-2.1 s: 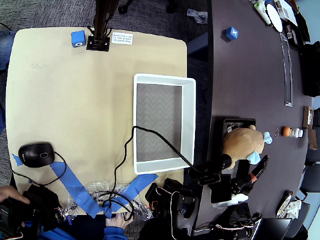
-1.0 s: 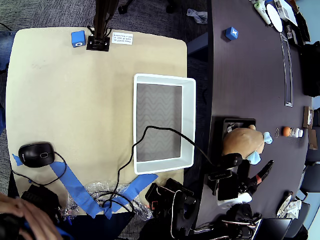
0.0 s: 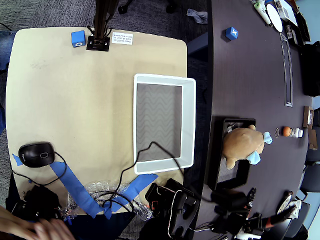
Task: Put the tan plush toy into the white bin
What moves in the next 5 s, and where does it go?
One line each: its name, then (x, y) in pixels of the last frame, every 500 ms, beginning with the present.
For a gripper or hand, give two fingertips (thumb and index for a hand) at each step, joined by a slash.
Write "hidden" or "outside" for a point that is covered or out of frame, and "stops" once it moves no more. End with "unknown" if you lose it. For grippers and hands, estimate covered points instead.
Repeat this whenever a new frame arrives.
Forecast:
tan plush toy: (244, 145) (244, 145) (244, 145) (244, 145) (244, 144) (244, 143) (243, 142) (243, 142) (242, 142) (246, 145) (259, 149)
robot gripper: (296, 207)/(254, 188) (290, 186)/(253, 177) (284, 165)/(251, 166) (278, 143)/(249, 155) (274, 136)/(246, 150) (270, 128)/(243, 146) (266, 121)/(241, 141) (257, 129)/(241, 140) (252, 135)/(241, 140) (255, 139)/(244, 144) (269, 147)/(257, 151)
hand on the left: (30, 239)/(39, 230) (47, 230)/(45, 216) (63, 222)/(51, 201) (80, 214)/(58, 187) (80, 198)/(70, 169) (80, 183)/(82, 152) (80, 167)/(94, 134) (80, 171)/(98, 149) (80, 177)/(101, 161) (77, 204)/(94, 189) (56, 228)/(74, 216)
hand on the right: (36, 235)/(37, 224) (50, 236)/(53, 218) (64, 237)/(69, 211) (78, 238)/(85, 205) (82, 233)/(91, 193) (86, 228)/(97, 180) (90, 223)/(103, 167) (89, 225)/(103, 167) (92, 229)/(105, 170) (90, 234)/(101, 189) (68, 238)/(77, 213)

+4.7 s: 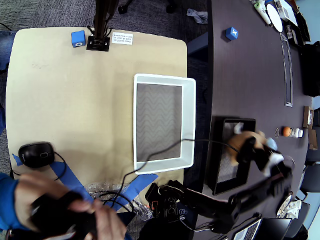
tan plush toy: (249, 148) (266, 150) (237, 151) (209, 152) (184, 151) (174, 145) (181, 133) (181, 127) (178, 126) (174, 125) (171, 124)
robot gripper: (257, 142)/(246, 146) (277, 151)/(264, 155) (250, 152)/(235, 159) (224, 153)/(205, 164) (200, 152)/(180, 165) (187, 142)/(170, 155) (194, 127)/(175, 140) (194, 121)/(177, 133) (190, 120)/(172, 133) (186, 120)/(168, 132) (182, 119)/(163, 132)
hand on the left: (75, 220)/(89, 205) (42, 233)/(64, 223) (28, 229)/(43, 212) (14, 224)/(23, 201) (3, 217)/(6, 190) (3, 203)/(4, 176) (3, 190)/(5, 160) (2, 182)/(3, 154) (3, 180)/(4, 153) (3, 178)/(6, 151) (4, 176)/(7, 150)
hand on the right: (87, 236)/(98, 201) (55, 239)/(63, 221) (37, 231)/(41, 210) (19, 224)/(18, 198) (3, 215)/(0, 187) (1, 203)/(0, 175) (0, 189)/(1, 159) (0, 181)/(1, 152) (0, 179)/(2, 151) (0, 177)/(4, 150) (0, 175)/(6, 148)

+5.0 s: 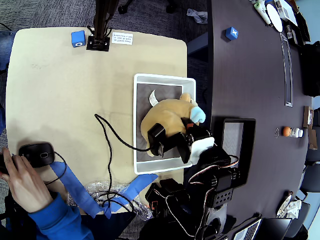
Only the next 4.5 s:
tan plush toy: (171, 124) (169, 121) (168, 118) stops
robot gripper: (182, 119)/(163, 132) (195, 121)/(176, 141) (208, 123)/(188, 149) (224, 131)/(198, 157) (242, 144)/(206, 164) (256, 151)/(213, 162) stops
hand on the left: (4, 176)/(7, 150) (6, 193)/(7, 167) (9, 209)/(7, 184) (10, 218)/(11, 195) (9, 219)/(16, 202) (6, 218)/(18, 205) (12, 221)/(23, 203) (18, 224)/(28, 202) (20, 224)/(31, 202) (20, 224)/(32, 203)
hand on the right: (0, 175)/(6, 148) (3, 192)/(6, 165) (6, 209)/(6, 181) (12, 218)/(10, 190) (19, 221)/(16, 192) (22, 223)/(17, 194) (32, 230)/(30, 204) (43, 237)/(43, 214) (76, 237)/(78, 227) (90, 238)/(90, 227)

